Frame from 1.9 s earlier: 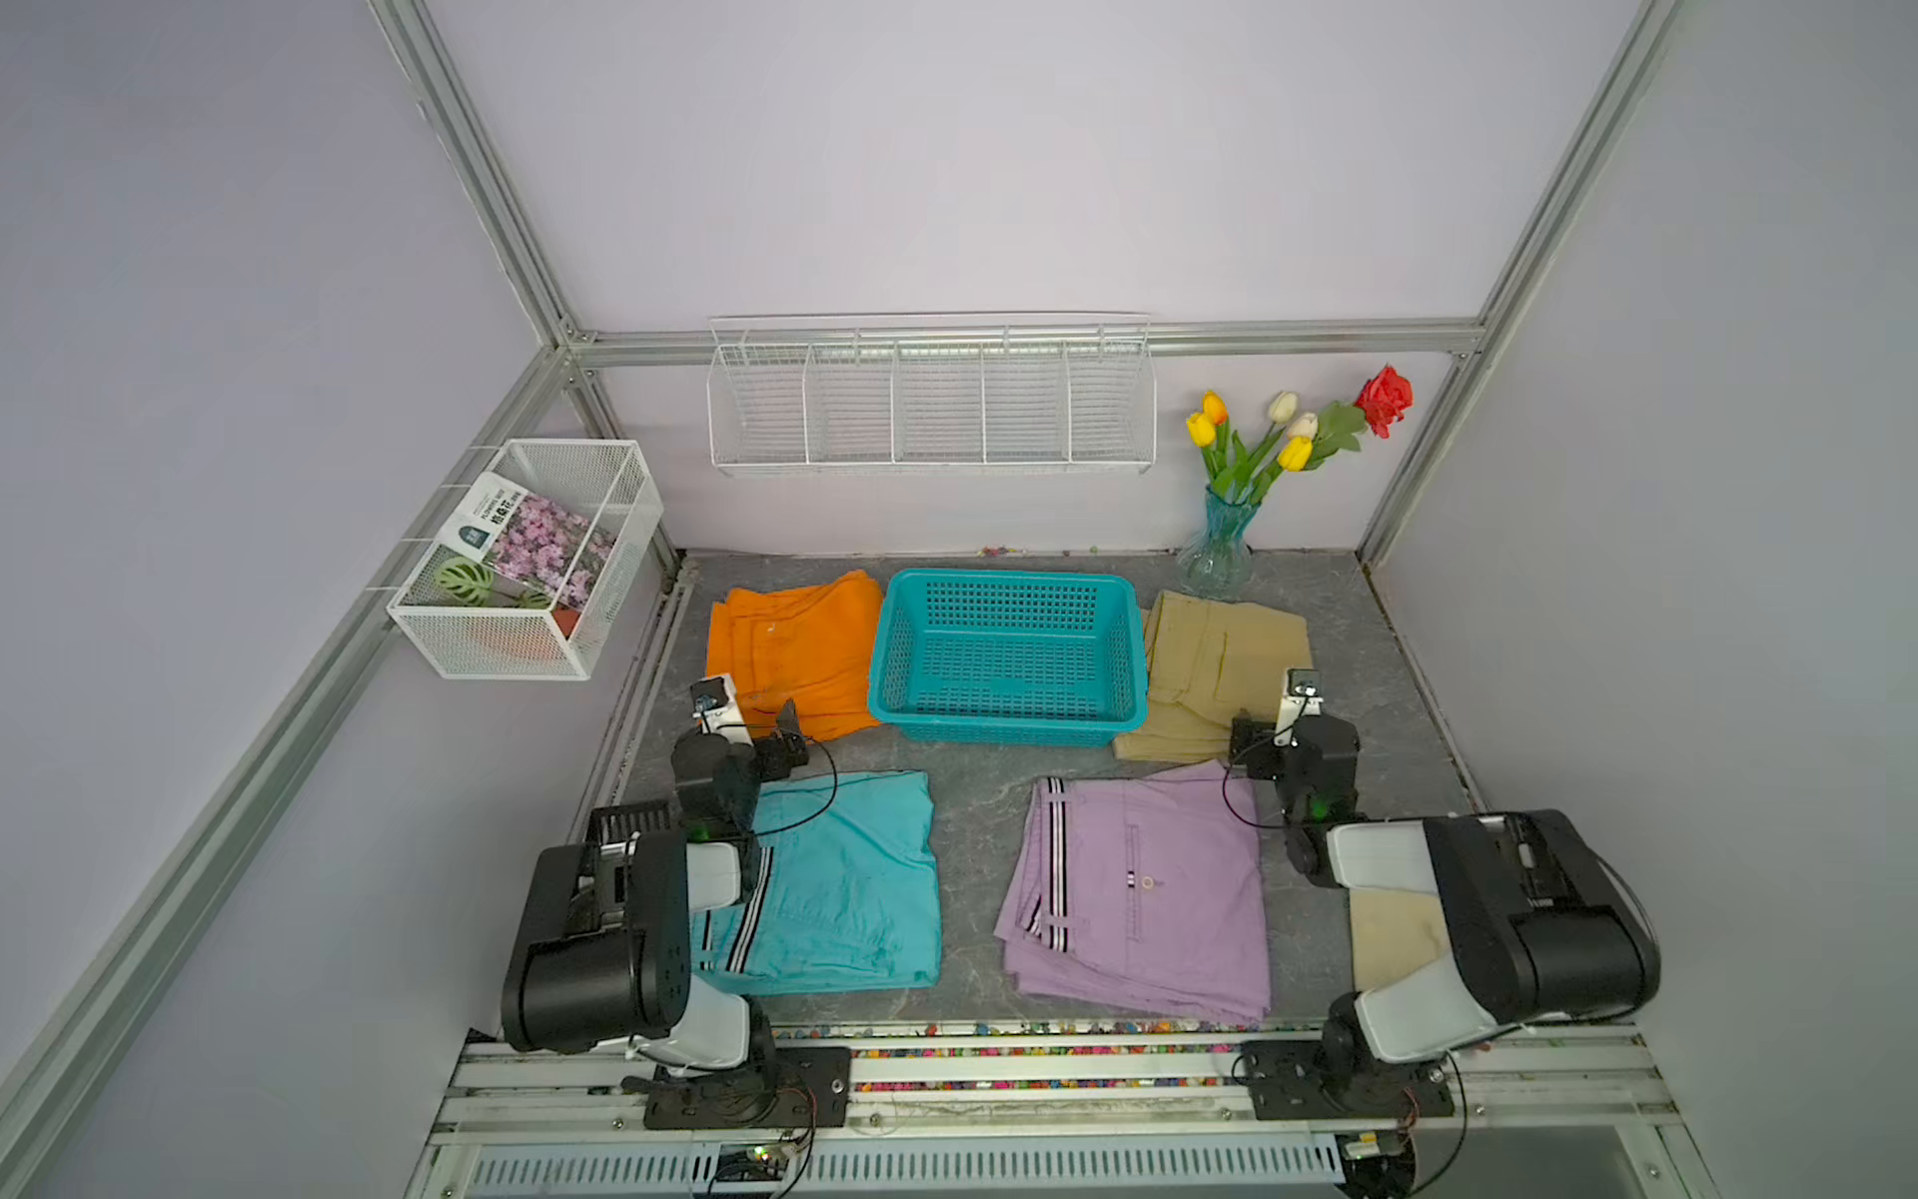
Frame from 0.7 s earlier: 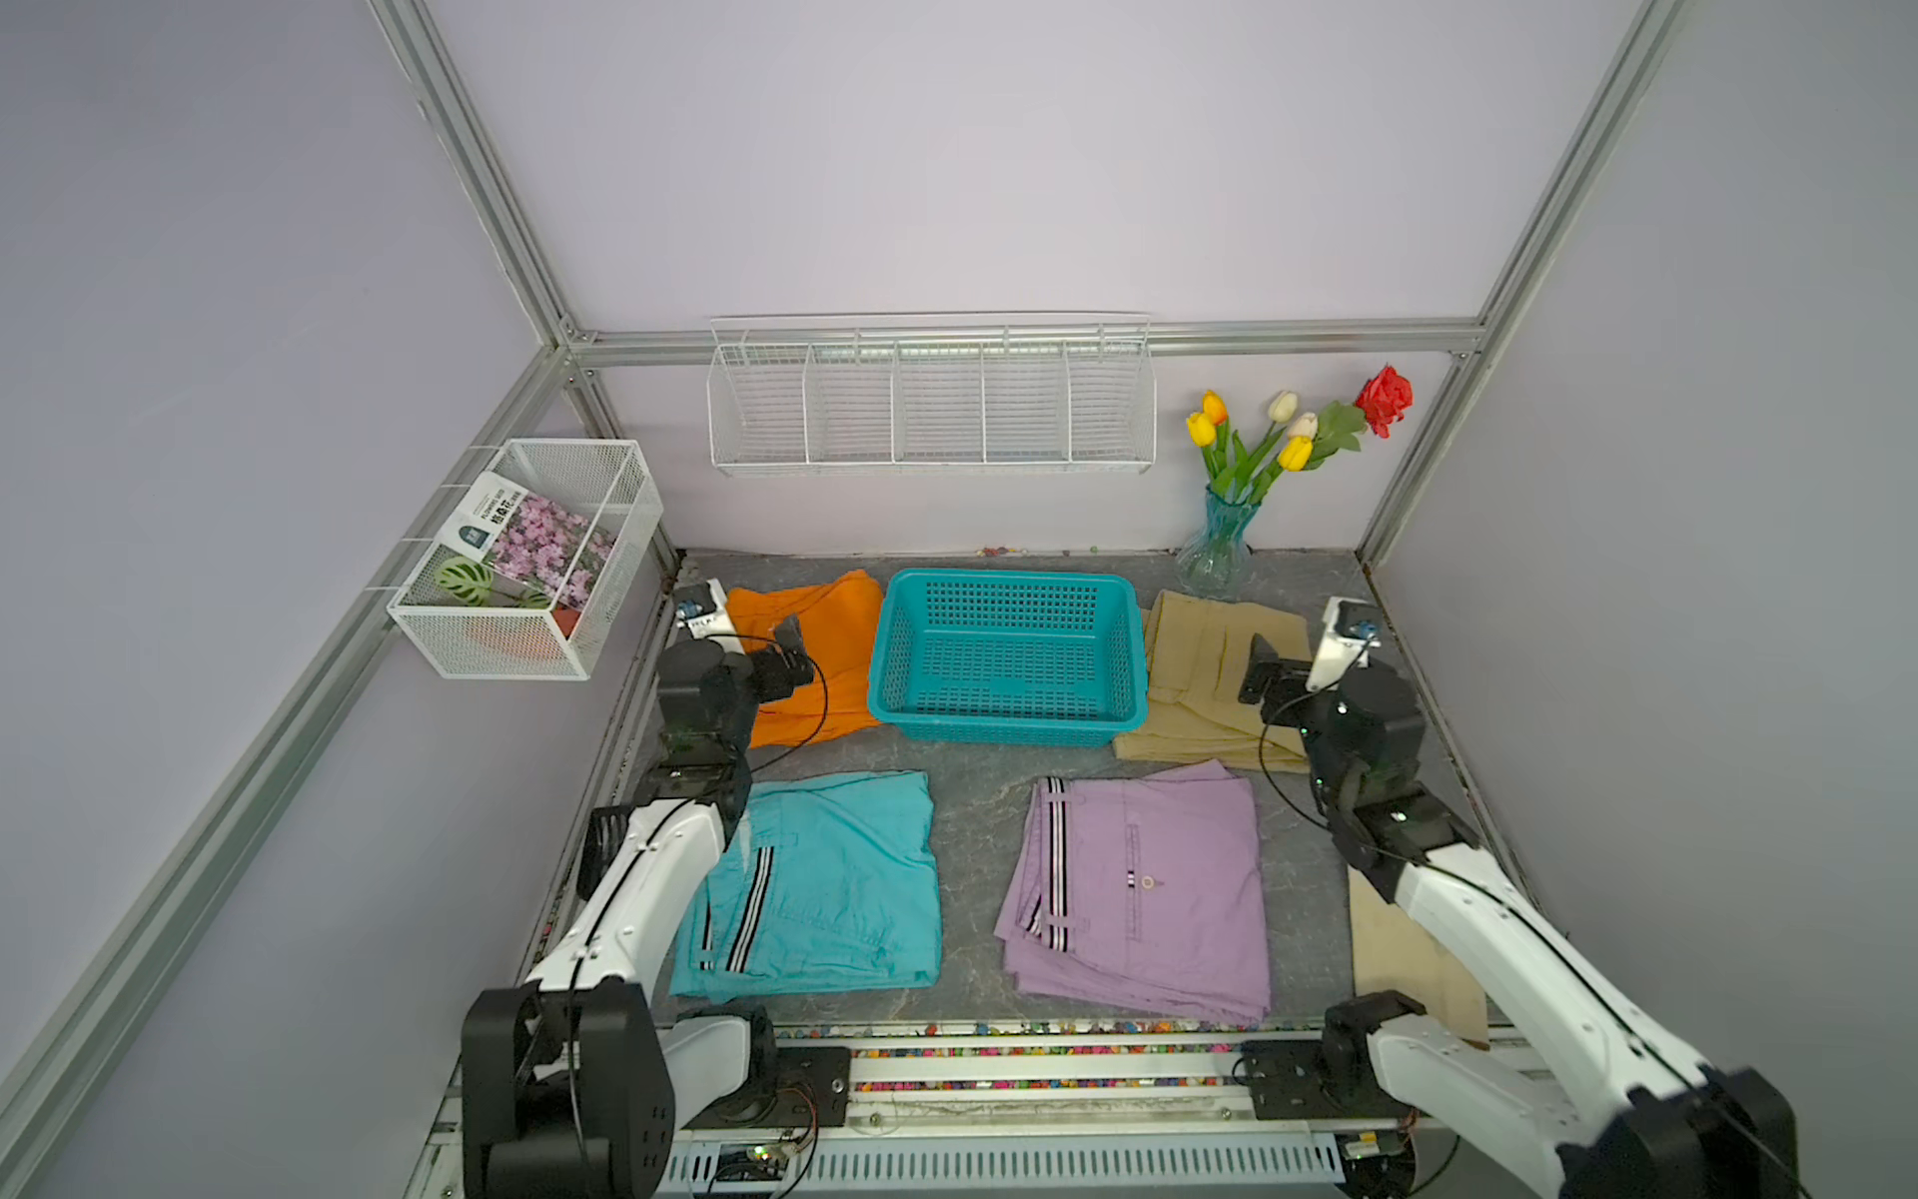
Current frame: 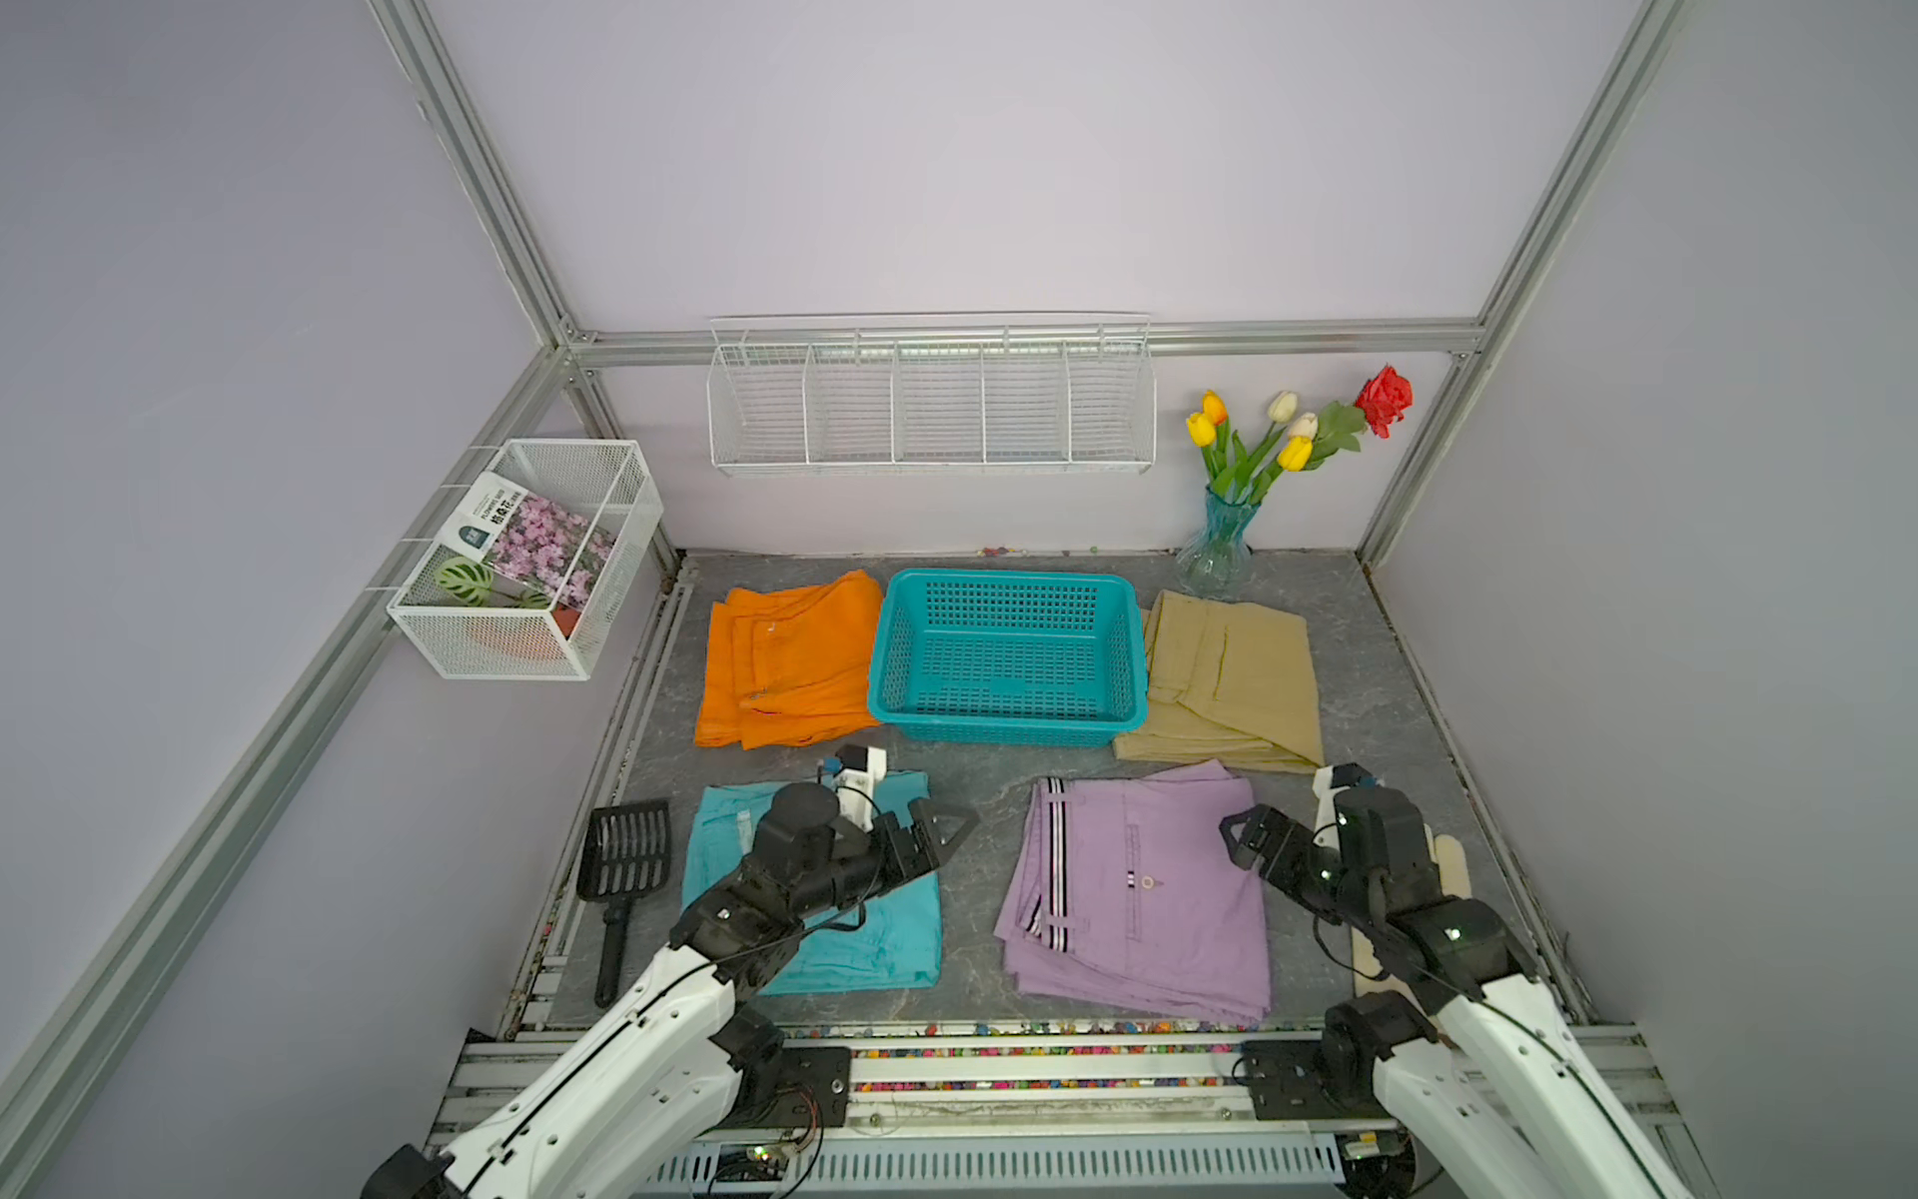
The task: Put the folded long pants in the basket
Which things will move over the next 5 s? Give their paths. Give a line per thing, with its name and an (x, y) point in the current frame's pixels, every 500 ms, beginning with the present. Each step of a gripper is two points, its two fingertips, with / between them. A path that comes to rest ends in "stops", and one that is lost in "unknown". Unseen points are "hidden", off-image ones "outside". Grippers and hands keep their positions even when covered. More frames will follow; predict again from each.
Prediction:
folded purple pants: (1139, 890) (1139, 890) (1137, 890) (1134, 889) (1127, 866) (1068, 729) (1016, 640) (992, 627) (1002, 633) (1004, 646) (1004, 661)
robot's left gripper: (933, 841)/(974, 816) (969, 843)/(1020, 814) (1010, 855)/(1062, 832) (1046, 856)/(1046, 855) (1045, 824)/(1048, 823) (1000, 725)/(1003, 723) (938, 559)/(941, 556) (936, 589)/(938, 587) (934, 589)/(936, 587) (934, 632)/(936, 629) (940, 649)/(942, 646)
robot's right gripper: (1223, 822)/(1279, 859) (1210, 856)/(1271, 896) (1211, 863)/(1236, 880) (1210, 864)/(1216, 868) (1202, 841)/(1208, 844) (1184, 753)/(1190, 756) (1073, 580)/(1078, 582) (1076, 619)/(1081, 621) (1084, 601)/(1088, 603) (1080, 640)/(1085, 641) (1081, 662)/(1088, 663)

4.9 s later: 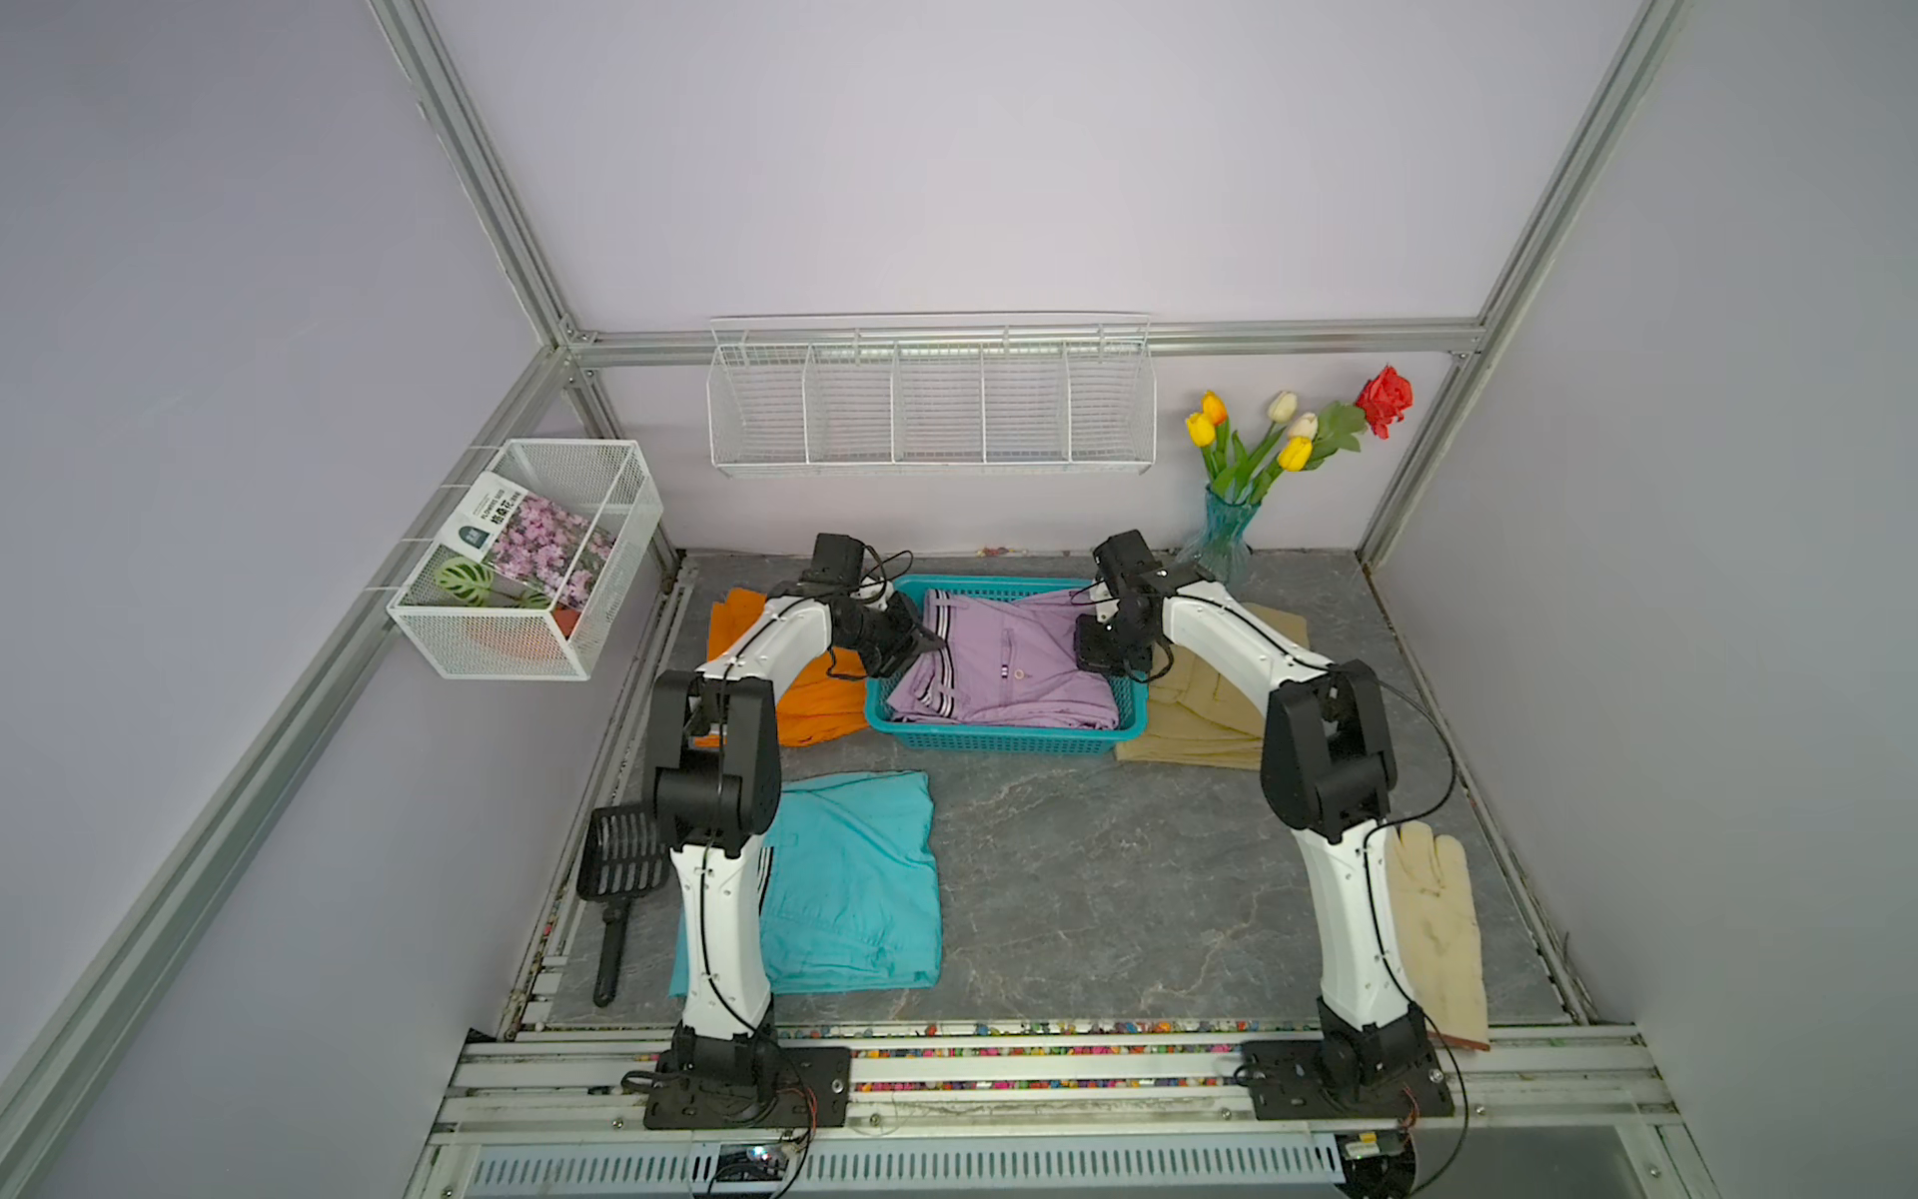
folded turquoise pants: (812, 887) (812, 887) (812, 887) (812, 887) (817, 887) (869, 886) (986, 883) (1010, 878) (1007, 878) (999, 860) (1000, 752)
robot's left gripper: (940, 649)/(942, 646) (917, 641)/(951, 603) (816, 653)/(866, 614) (747, 816)/(799, 769) (747, 816)/(798, 768) (756, 809)/(806, 763) (803, 834)/(850, 790) (863, 859)/(909, 823) (910, 833)/(923, 823) (915, 830)/(919, 828) (911, 706)/(916, 703)
robot's right gripper: (1082, 662)/(1088, 663) (1055, 636)/(1104, 640) (994, 669)/(1054, 656) (925, 853)/(982, 834) (883, 862)/(924, 851) (965, 869)/(968, 869) (1089, 864)/(1093, 863) (1097, 870)/(1101, 869) (1094, 867)/(1098, 866) (1090, 858)/(1093, 857) (1086, 766)/(1089, 765)

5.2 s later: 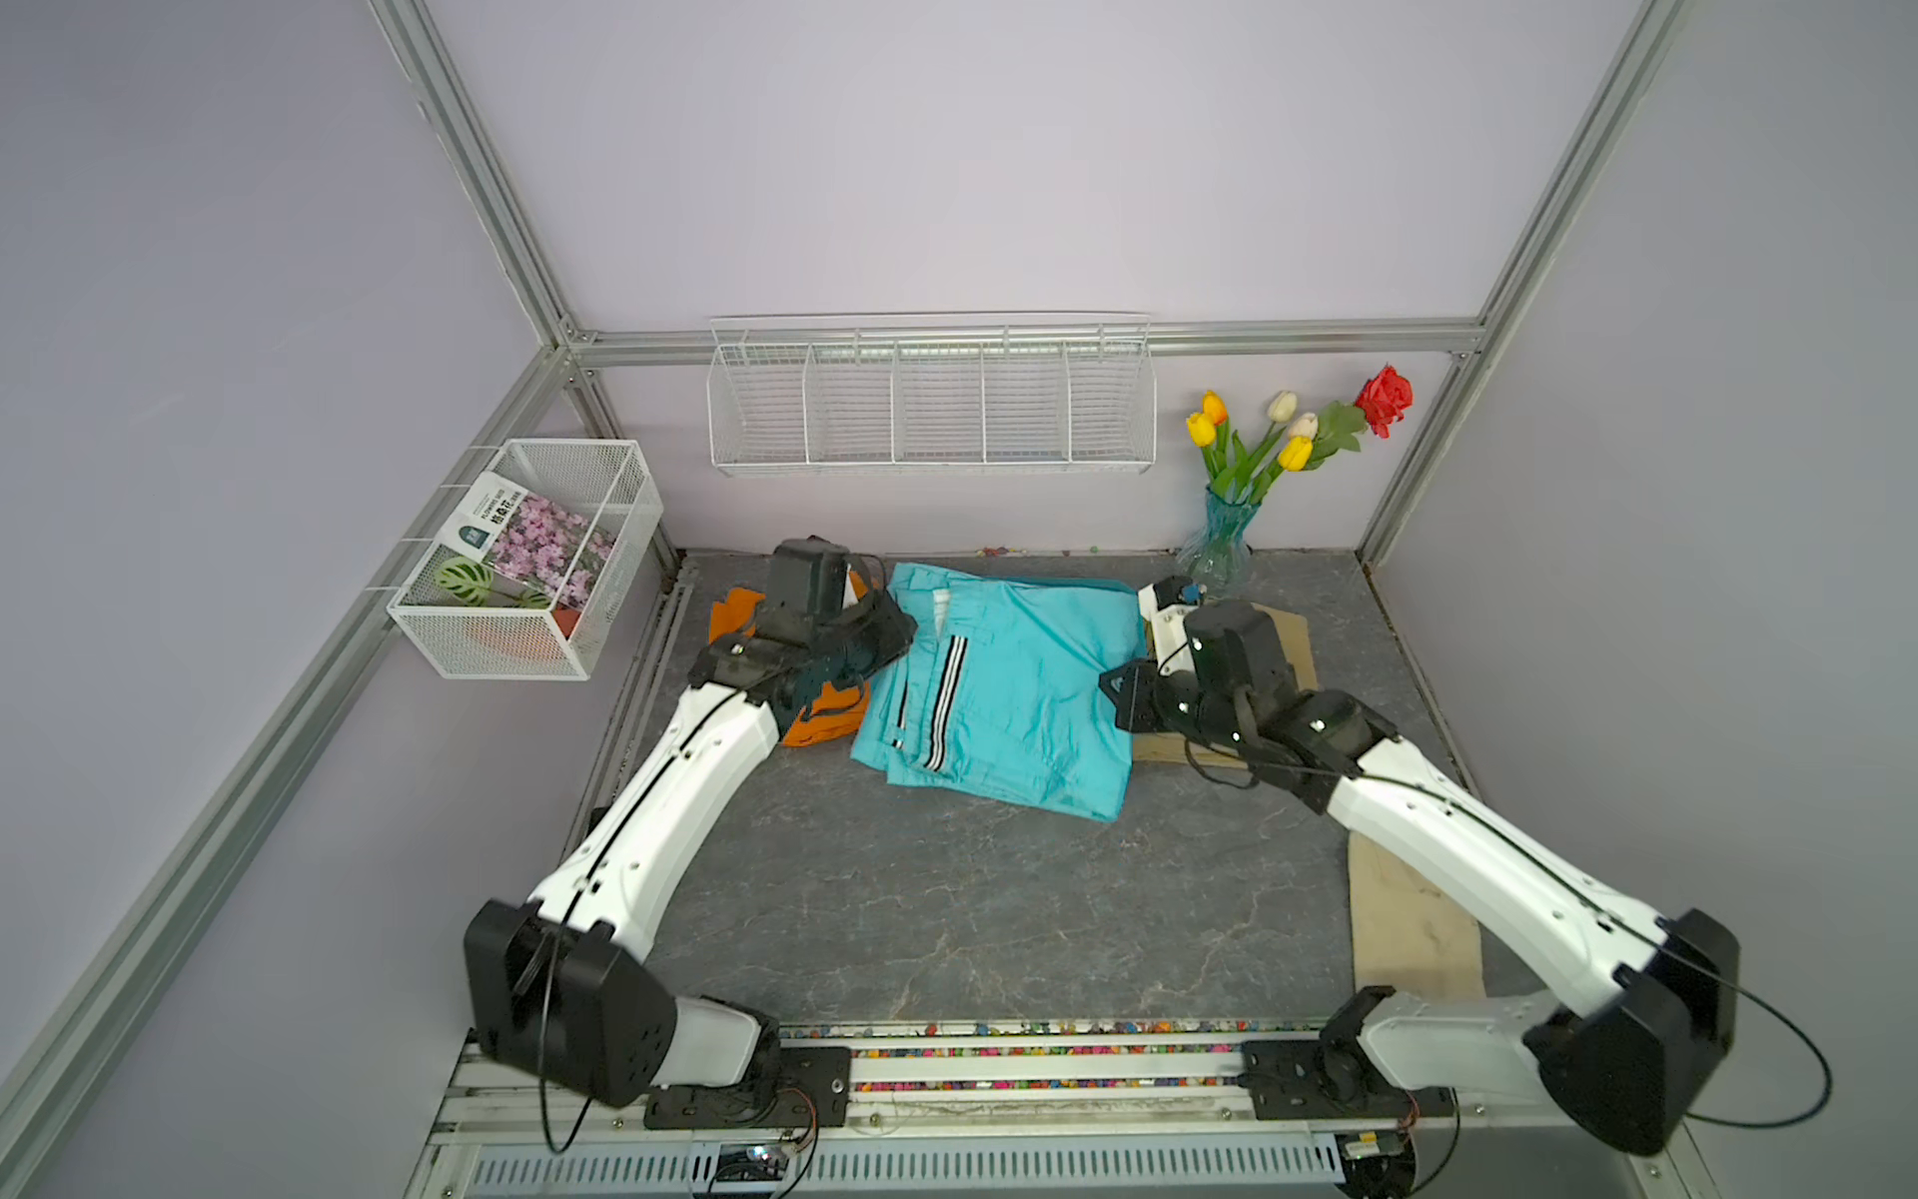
folded turquoise pants: (1004, 686) (998, 632) (1004, 654) (1004, 659) (1004, 659) (1004, 659) (1004, 659) (1001, 651) (995, 635) stops
folded orange pants: (791, 662) (791, 662) (791, 662) (791, 662) (791, 662) (791, 662) (791, 662) (791, 671) (804, 779) (819, 814) (822, 821)
robot's left gripper: (906, 628)/(910, 625) (929, 586)/(932, 583) (925, 622)/(928, 619) (923, 636)/(930, 630) (879, 650)/(924, 615) (778, 802)/(819, 741) (780, 755)/(808, 699) (792, 727)/(794, 723) (782, 855)/(786, 849) (798, 887)/(802, 881) (805, 893)/(808, 887)
robot's right gripper: (1097, 683)/(1100, 683) (1076, 608)/(1079, 609) (1081, 644)/(1085, 645) (1086, 651)/(1089, 652) (1058, 623)/(1106, 628) (1023, 680)/(1076, 670) (1024, 757)/(1076, 745) (980, 779)/(1028, 770) (957, 750)/(1008, 745) (901, 808)/(952, 799) (876, 804)/(923, 801)

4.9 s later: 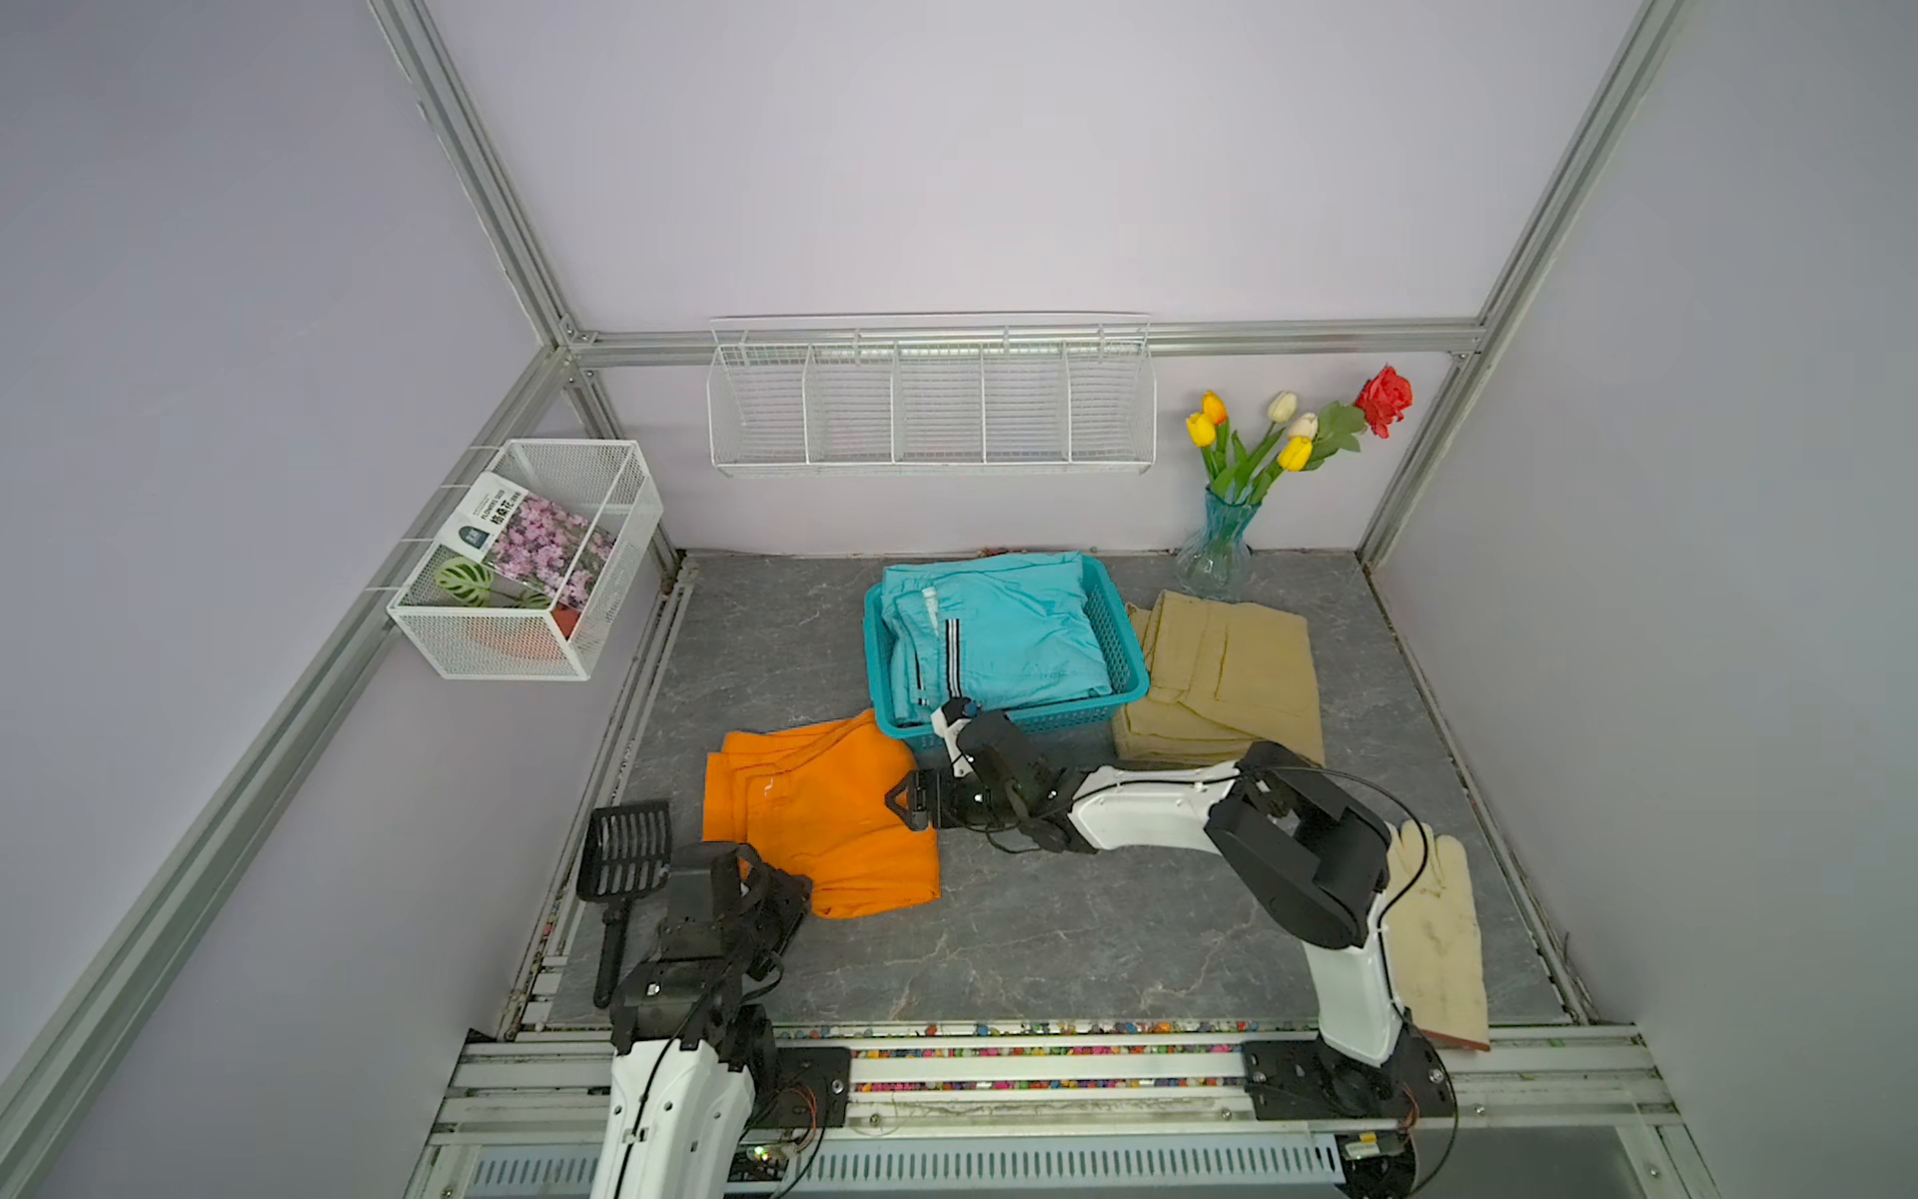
folded orange pants: (821, 818) (828, 832) (898, 861) (955, 863) (959, 860) (961, 860) (962, 858) (979, 795) (996, 656) (1007, 620) (992, 623)
robot's left gripper: (804, 894)/(807, 887) (804, 900)/(812, 886) (802, 836)/(835, 796) (835, 867)/(872, 823) (843, 863)/(882, 816) (861, 860)/(888, 831) (875, 842)/(878, 839) (878, 767)/(881, 764) (908, 613)/(910, 610) (917, 614)/(920, 611) (900, 608)/(903, 605)
robot's right gripper: (884, 803)/(932, 799) (891, 805)/(894, 805) (972, 860)/(977, 859) (1046, 842)/(1052, 842) (1046, 842)/(1051, 842) (1043, 840)/(1049, 840) (1045, 841)/(1051, 840) (1064, 778)/(1071, 778) (1085, 620)/(1091, 621) (1089, 605)/(1094, 607) (1074, 604)/(1079, 606)

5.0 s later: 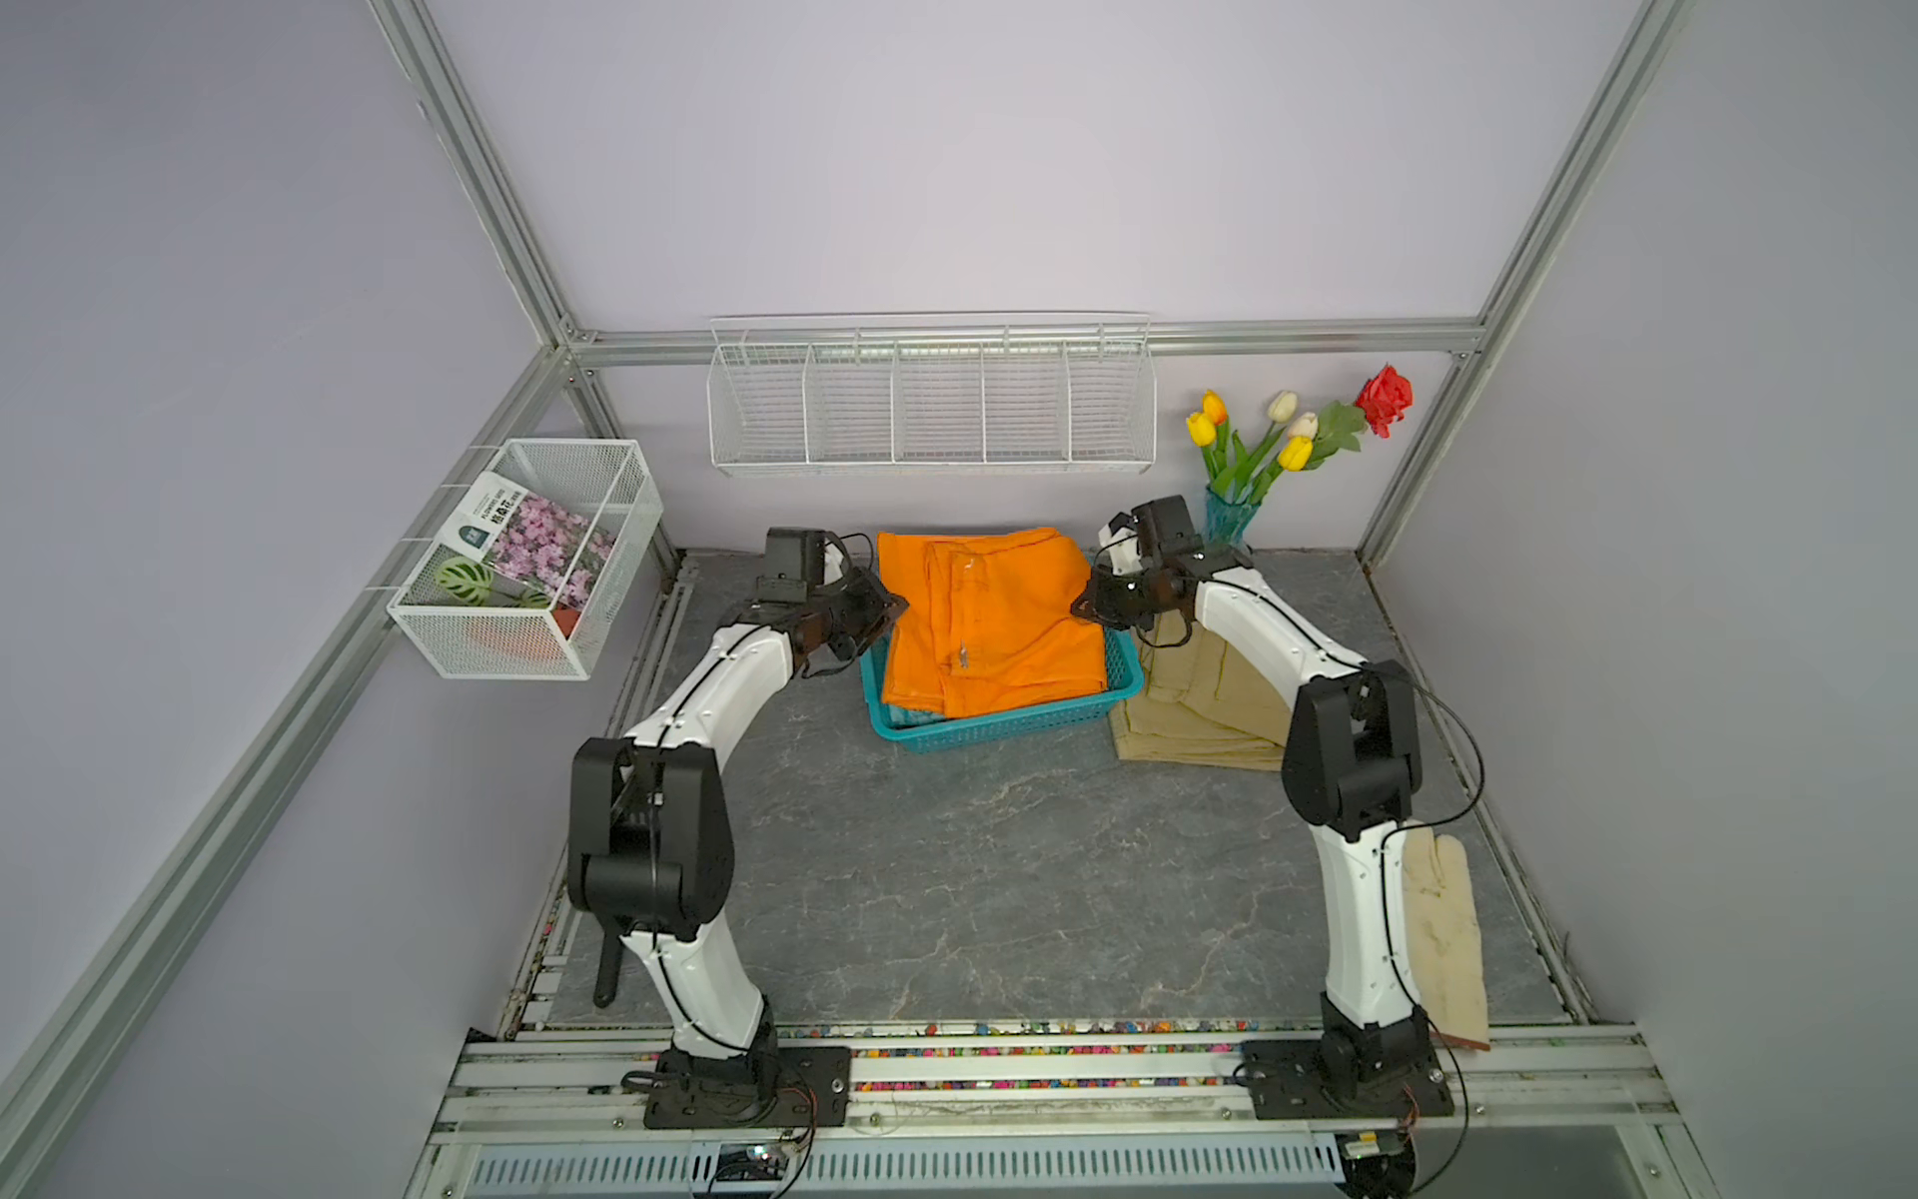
teal plastic basket: (1001, 647) (1001, 650) (1001, 650) (1001, 650) (1001, 650) (1001, 648) (1003, 653) (1004, 653) (998, 638) (991, 620) (989, 610)
robot's left gripper: (900, 608)/(903, 605) (891, 646)/(893, 643) (879, 628)/(928, 586) (1039, 760)/(1095, 742) (1090, 741)/(1139, 723) (1114, 748)/(1163, 732) (1114, 759)/(1165, 742) (1041, 766)/(1094, 747) (1038, 791)/(1091, 773) (1048, 749)/(1100, 735) (1132, 732)/(1155, 725)
robot's right gripper: (1074, 604)/(1079, 606) (1072, 617)/(1077, 619) (1145, 581)/(1193, 595) (1225, 699)/(1277, 727) stops

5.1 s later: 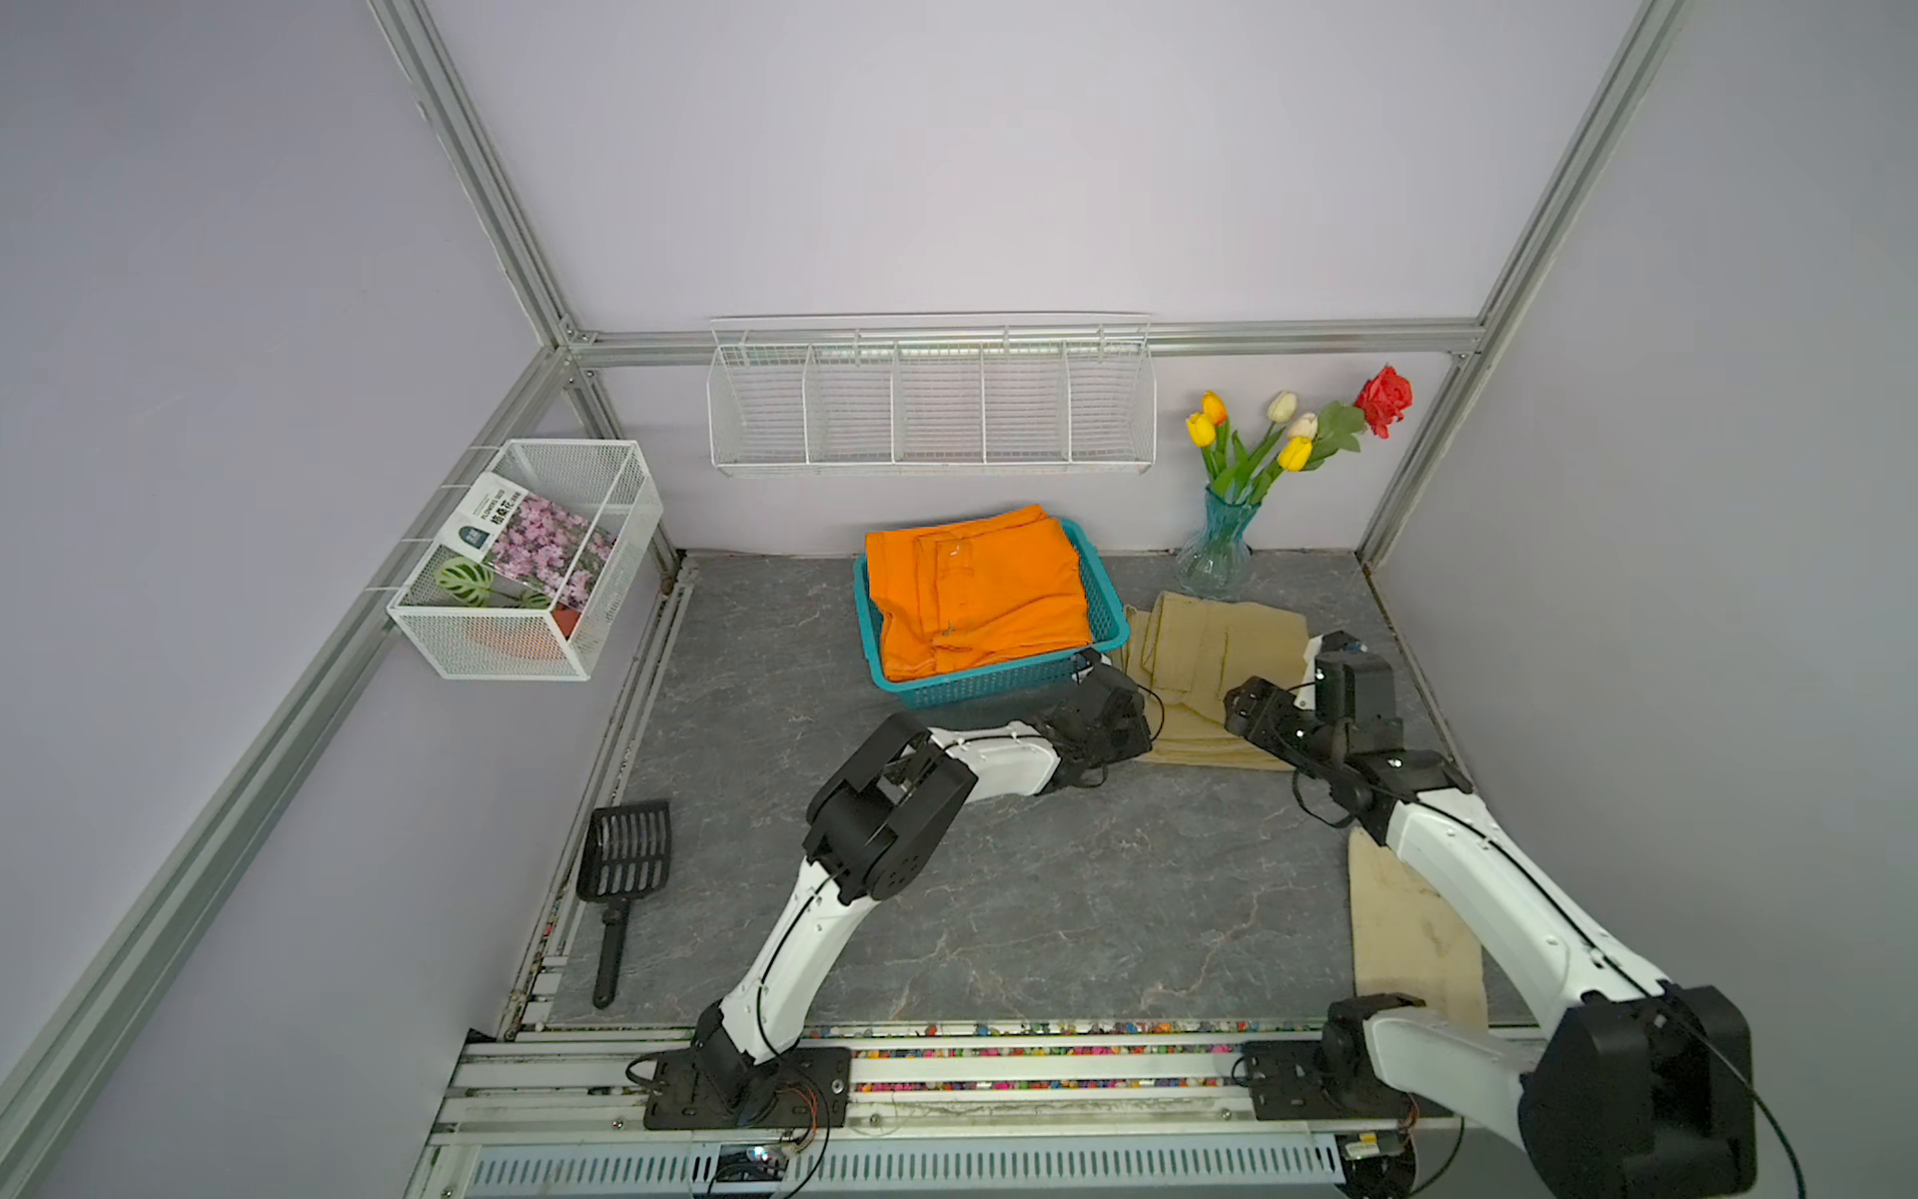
folded khaki pants: (1223, 683) (1202, 782) (1121, 857) (1087, 857) (1075, 860) (1067, 857) (1061, 851) (1056, 811) (1016, 694) (989, 628) (982, 612)
robot's left gripper: (1143, 733)/(1145, 732) (1117, 849)/(1123, 848) (998, 886)/(1004, 883) (969, 900)/(975, 897) (904, 881)/(961, 860) (903, 851)/(957, 827) (972, 812)/(973, 811) (967, 765)/(971, 763) (903, 653)/(907, 649) (893, 575)/(897, 571) (886, 586)/(889, 583)
robot's right gripper: (1228, 692)/(1280, 720) (1252, 696)/(1310, 730) (1224, 786)/(1277, 822) (1170, 835)/(1220, 863) (1139, 835)/(1173, 849) (1145, 839)/(1149, 841) (1140, 833)/(1145, 835) (1133, 765)/(1138, 767) (1086, 636)/(1092, 637) (1051, 547)/(1056, 549) (1048, 558)/(1052, 559)

